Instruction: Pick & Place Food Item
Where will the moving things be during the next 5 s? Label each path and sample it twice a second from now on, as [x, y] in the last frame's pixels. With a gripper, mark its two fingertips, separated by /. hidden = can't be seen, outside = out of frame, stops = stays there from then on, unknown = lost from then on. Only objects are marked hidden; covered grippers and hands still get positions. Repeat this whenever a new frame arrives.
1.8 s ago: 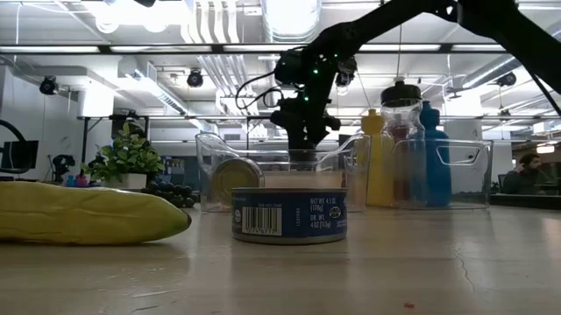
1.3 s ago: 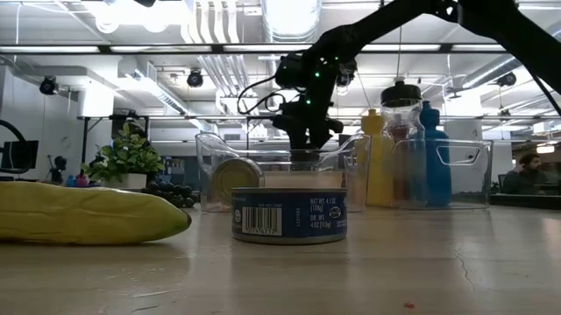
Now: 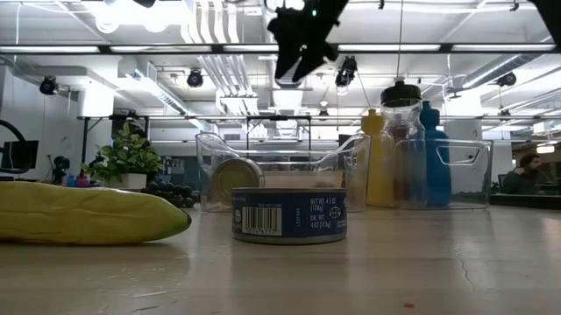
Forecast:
robot's left gripper: outside outside outside [168, 17]/[167, 16] [165, 95]/[165, 95] [160, 116]/[162, 116] [163, 140]/[171, 141] [166, 169]/[175, 173] [169, 178]/[176, 182] [169, 181]/[174, 184] [168, 181]/[170, 185]
robot's right gripper: [278, 79]/[294, 82] [286, 33]/[295, 41] [293, 3]/[299, 13] outside/[301, 5] [303, 23]/[306, 34] [316, 56]/[319, 63] [315, 48]/[317, 56] [310, 29]/[312, 42] stops

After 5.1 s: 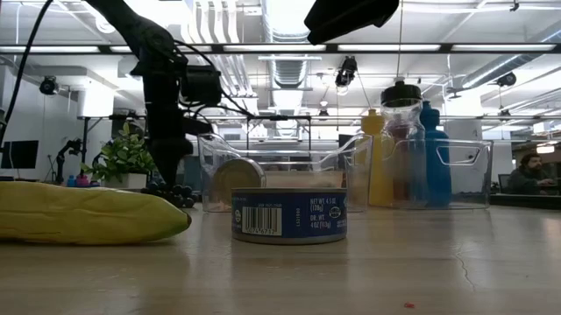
bunch of dark grapes: [169, 195] [169, 195] [169, 196] [170, 195] [172, 189] [181, 165] [197, 142] [224, 119] [245, 124] [265, 139] [273, 164]
robot's left gripper: [169, 182]/[171, 186] [169, 182]/[170, 186] [168, 184]/[169, 188] [164, 191]/[164, 193] [174, 176]/[174, 177] [181, 147]/[181, 147] [198, 121]/[198, 121] [223, 100]/[223, 100] [244, 111]/[244, 111] [260, 129]/[261, 129] [259, 147]/[260, 147]
robot's right gripper: [309, 28]/[312, 42] [309, 27]/[311, 41] [309, 26]/[311, 40] [307, 24]/[310, 39] [304, 20]/[308, 36] [304, 20]/[307, 36] [304, 20]/[307, 36] [304, 20]/[308, 36] [304, 19]/[307, 35] stops

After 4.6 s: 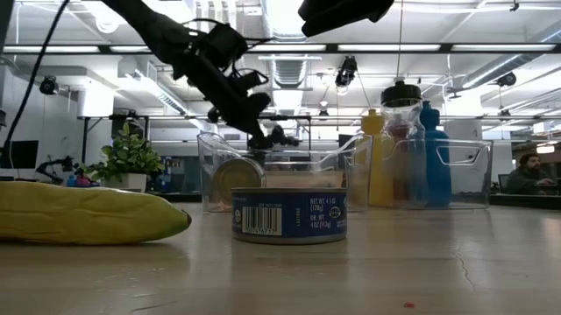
bunch of dark grapes: [269, 143] [274, 169] [277, 186] stops
robot's left gripper: [262, 135]/[262, 135] [258, 147]/[260, 147] [253, 147]/[260, 148] [233, 92]/[239, 90] [211, 28]/[211, 25] outside stops
robot's right gripper: [303, 18]/[306, 33] [302, 16]/[304, 31] [301, 15]/[304, 30] [302, 15]/[304, 31] [317, 32]/[318, 44] [336, 95]/[336, 95] [331, 146]/[331, 146] [326, 156]/[326, 156] [322, 175]/[322, 175] [322, 190]/[322, 190] [323, 191]/[323, 191]

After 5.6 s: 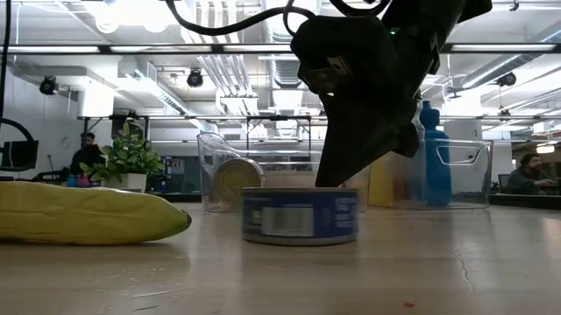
blue tuna can: [300, 216] [303, 216] [306, 216] [307, 216] [308, 215] [313, 214] [325, 213] [333, 215] stops
robot's right gripper: [323, 192]/[323, 192] [325, 193]/[325, 193] [326, 193]/[326, 194] [332, 196]/[332, 196] [332, 196]/[332, 196] [332, 186]/[332, 186] [346, 186]/[346, 186] [352, 189]/[352, 189] [352, 189]/[352, 189] [351, 189]/[351, 189] [346, 188]/[352, 192]

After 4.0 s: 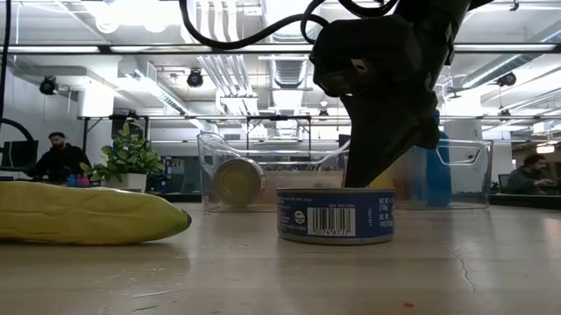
blue tuna can: [335, 216] [334, 216] [334, 217] [333, 217] [333, 217] [333, 217] [333, 217] [333, 217] [333, 217] [335, 216] [359, 199]
robot's right gripper: [352, 189]/[352, 189] [351, 189]/[351, 189] [346, 188]/[352, 192] [345, 178]/[353, 184] [355, 174]/[356, 175] [356, 182]/[356, 182] [364, 191]/[364, 191] [369, 194]/[369, 194] [356, 179]/[356, 179] [358, 189]/[358, 189] [372, 196]/[372, 196]

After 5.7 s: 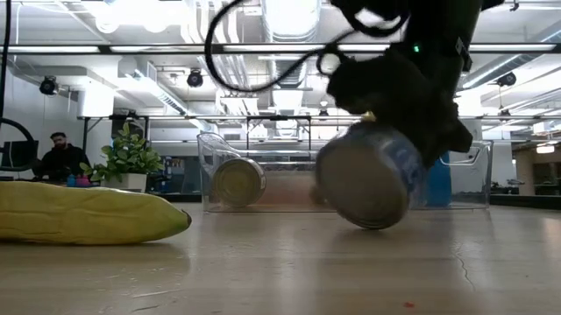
blue tuna can: [370, 175] [373, 179] [366, 179] [371, 180] [375, 181] [380, 181] [380, 181] [381, 181] [383, 181] stops
robot's right gripper: [386, 205]/[386, 205] [402, 221]/[402, 221] [404, 213]/[404, 213] [413, 180]/[413, 180] [403, 137]/[403, 137] [394, 128]/[392, 131] [382, 113]/[369, 119] [406, 123]/[360, 120] [387, 143]/[349, 141] [390, 165]/[353, 160] [390, 183]/[362, 178]

